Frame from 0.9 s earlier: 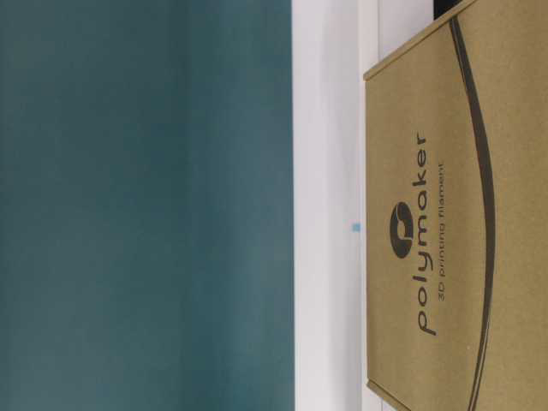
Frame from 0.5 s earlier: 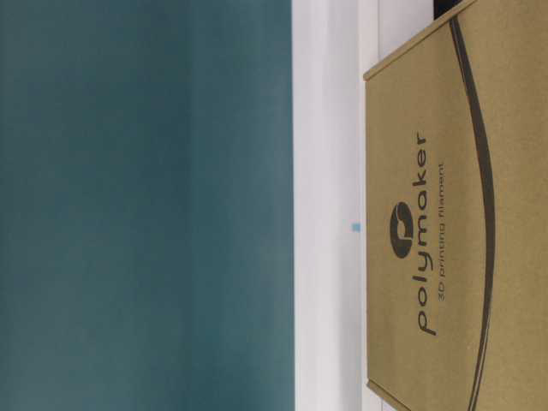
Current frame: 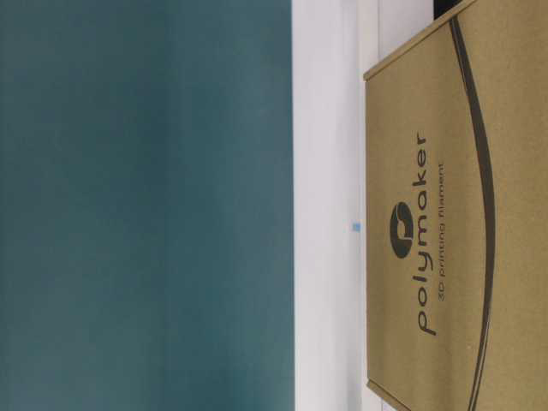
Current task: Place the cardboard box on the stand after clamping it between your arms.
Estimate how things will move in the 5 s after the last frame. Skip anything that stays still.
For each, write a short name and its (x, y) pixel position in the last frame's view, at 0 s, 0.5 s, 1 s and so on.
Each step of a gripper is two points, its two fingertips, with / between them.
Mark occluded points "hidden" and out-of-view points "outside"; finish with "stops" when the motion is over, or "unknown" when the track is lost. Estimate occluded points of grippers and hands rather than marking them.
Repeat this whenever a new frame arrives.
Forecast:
cardboard box: (492, 229) (492, 229) (492, 229) (492, 232) (485, 237) (455, 240) (253, 230) (261, 224) (278, 228) (297, 228) (298, 229)
left gripper: outside outside outside outside outside outside outside outside (265, 399)/(265, 406) (285, 382)/(285, 390) (289, 365)/(289, 373)
right gripper: outside outside outside (494, 20)/(494, 12) (499, 41)/(499, 31) (462, 41)/(462, 31) (238, 36)/(238, 26) (255, 44)/(255, 34) (279, 58)/(279, 49) (303, 69)/(303, 59) (306, 83)/(307, 74)

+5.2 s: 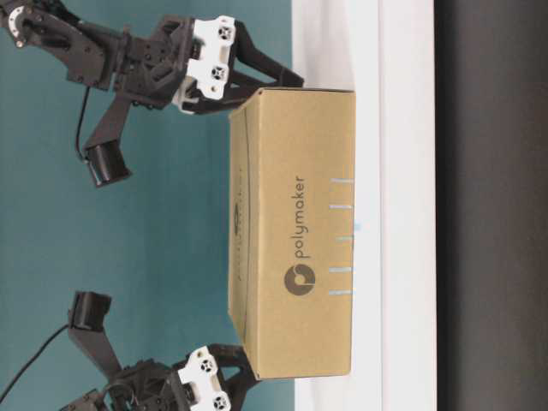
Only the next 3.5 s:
right gripper: (301, 91)/(302, 82) (306, 90)/(307, 82) (288, 62)/(291, 55) (268, 35)/(274, 28) outside outside outside outside

